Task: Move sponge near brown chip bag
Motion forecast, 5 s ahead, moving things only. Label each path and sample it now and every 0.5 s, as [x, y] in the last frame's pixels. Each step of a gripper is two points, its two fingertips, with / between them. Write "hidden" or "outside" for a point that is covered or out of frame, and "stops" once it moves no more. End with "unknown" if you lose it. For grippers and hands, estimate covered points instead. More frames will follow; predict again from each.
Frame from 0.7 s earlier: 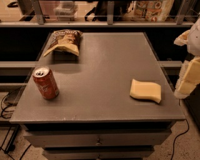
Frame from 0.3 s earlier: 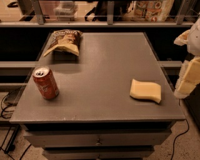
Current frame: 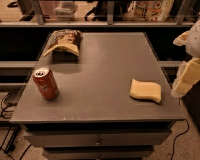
yellow sponge: [146, 91] [146, 91] [146, 91] [146, 91] [145, 91] [144, 88] [141, 81] [133, 65] [130, 63] [124, 61] [113, 55]
robot gripper: [175, 95]/[174, 43] [166, 97]/[169, 49] [158, 102]/[163, 57] [155, 106]/[158, 68] [152, 103]/[154, 77] [151, 96]/[151, 81] [148, 88]/[147, 74] [141, 73]/[141, 58] [138, 71]/[139, 57] [131, 69]/[132, 55] [120, 63]/[122, 50]

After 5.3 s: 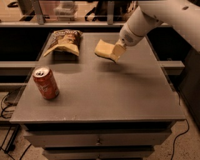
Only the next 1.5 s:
yellow sponge: [107, 51] [100, 47] [94, 44] [92, 49]
robot gripper: [113, 59]/[116, 47] [105, 55]/[108, 44] [98, 52]/[101, 41] [91, 53]/[101, 37]

